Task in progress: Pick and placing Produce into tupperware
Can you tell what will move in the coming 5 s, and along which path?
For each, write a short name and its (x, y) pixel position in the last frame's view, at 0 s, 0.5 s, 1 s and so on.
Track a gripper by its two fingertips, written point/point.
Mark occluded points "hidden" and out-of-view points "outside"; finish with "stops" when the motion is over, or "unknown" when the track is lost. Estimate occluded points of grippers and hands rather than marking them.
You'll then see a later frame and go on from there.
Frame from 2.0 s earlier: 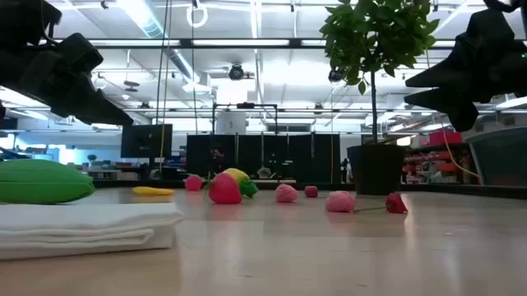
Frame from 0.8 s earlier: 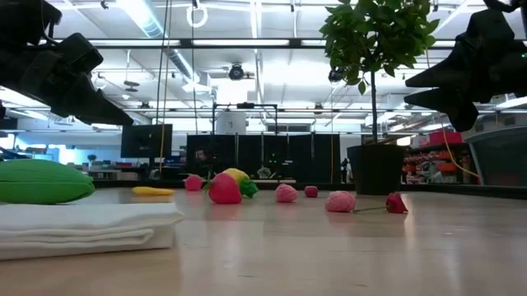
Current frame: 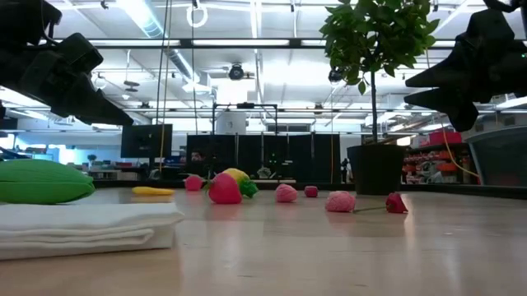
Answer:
robot's left gripper: (131, 123)/(127, 120) (131, 123)/(127, 120) (135, 116)/(131, 112) (139, 105)/(135, 100) (148, 68)/(145, 56) (150, 57)/(149, 45) (151, 58)/(151, 44) (160, 34)/(164, 22) (183, 69)/(192, 67) (173, 148)/(169, 152) (181, 174)/(172, 177)
robot's right gripper: (406, 84)/(404, 100) (406, 84)/(404, 100) (404, 82)/(404, 102) (402, 80)/(403, 100) (399, 99)/(404, 120) (399, 107)/(404, 127) (398, 107)/(404, 126) (398, 110)/(406, 127) (394, 112)/(402, 129) stops

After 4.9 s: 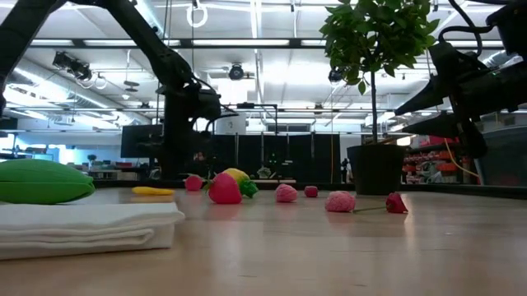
pink rose: (194, 183) (194, 183) (195, 182) (199, 182) (203, 182) (223, 155) (263, 92) hidden hidden hidden hidden
robot's left gripper: (176, 174)/(168, 177) (199, 170)/(190, 174) (198, 170)/(190, 174) (197, 174)/(190, 178) (190, 176)/(190, 176) (209, 149)/(209, 149) (260, 79)/(260, 79) outside (484, 4)/(484, 4) outside outside

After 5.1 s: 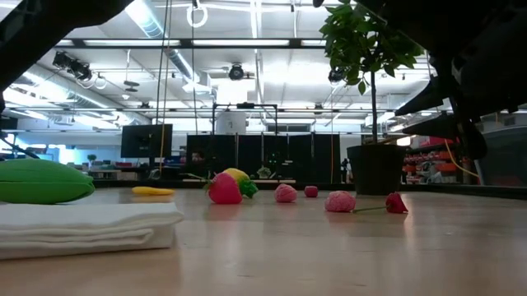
robot's left gripper: outside (480, 66)/(490, 77) (318, 64)/(320, 68) (238, 55)/(239, 57) (210, 32)/(212, 32) outside outside outside outside outside (143, 3)/(142, 2)
robot's right gripper: (394, 114)/(402, 131) (395, 114)/(403, 131) (395, 108)/(403, 124) (391, 25)/(387, 50) outside/(329, 7) (336, 73)/(338, 81) (358, 114)/(364, 129) (379, 189)/(387, 193) (389, 164)/(394, 171) (389, 169)/(387, 170) (387, 168)/(383, 169)

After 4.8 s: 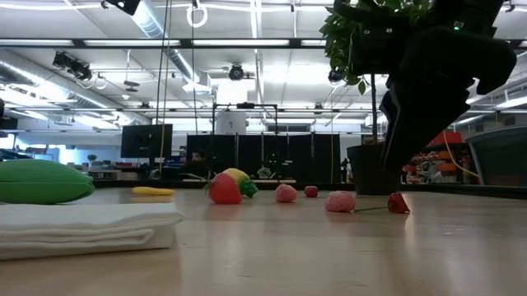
red rose with stem: (394, 204) (404, 205) (408, 206) (412, 206) (400, 177) (385, 148) hidden hidden hidden hidden hidden
pink bumpy fruit: (340, 201) (340, 201) (340, 201) (340, 201) (330, 200) (319, 198) stops
robot's left gripper: outside (144, 3)/(142, 2) (144, 3)/(141, 2) (143, 3)/(142, 2) (143, 4)/(141, 3) (142, 6)/(139, 5) (141, 7)/(139, 6) (142, 7)/(139, 5) (141, 7)/(140, 5) (141, 5)/(141, 5) (144, 3)/(142, 1)
robot's right gripper: (389, 171)/(384, 170) (385, 187)/(380, 186) (384, 215)/(377, 209) (383, 221)/(380, 218) (357, 208)/(357, 207) (370, 78)/(370, 78) outside outside outside outside (357, 120)/(366, 120)

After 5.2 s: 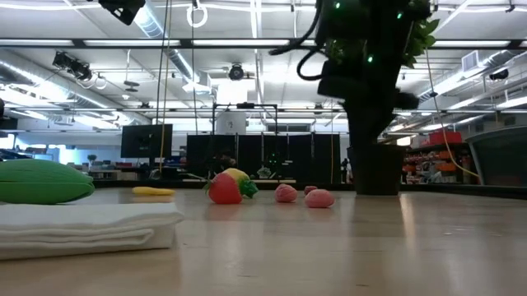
small dark pink rose: (311, 192) (311, 192) (311, 192) (311, 192) (310, 188) (322, 159) (373, 69) hidden hidden hidden hidden
robot's right gripper: (353, 151)/(362, 151) (331, 159)/(340, 161) (325, 172)/(334, 173) (325, 197)/(335, 196) (322, 199)/(331, 197) (319, 173)/(319, 173) (449, 60)/(449, 60) outside outside outside (360, 90)/(360, 100)

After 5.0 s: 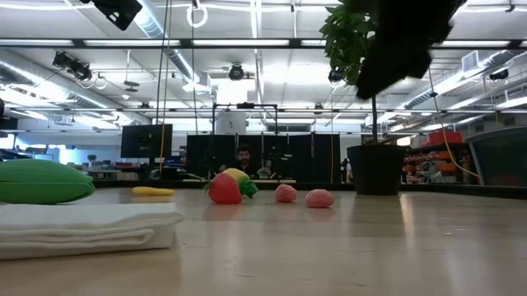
pink bumpy fruit: (319, 198) (319, 198) (319, 198) (378, 135) (436, 71) (483, 21) hidden hidden hidden hidden hidden
robot's right gripper: (360, 90)/(360, 100) (321, 183)/(325, 182) (316, 190)/(322, 190) (306, 206)/(312, 204) (305, 161)/(307, 161) outside outside outside (350, 83)/(356, 92) (310, 182)/(316, 182) (288, 171)/(296, 173)

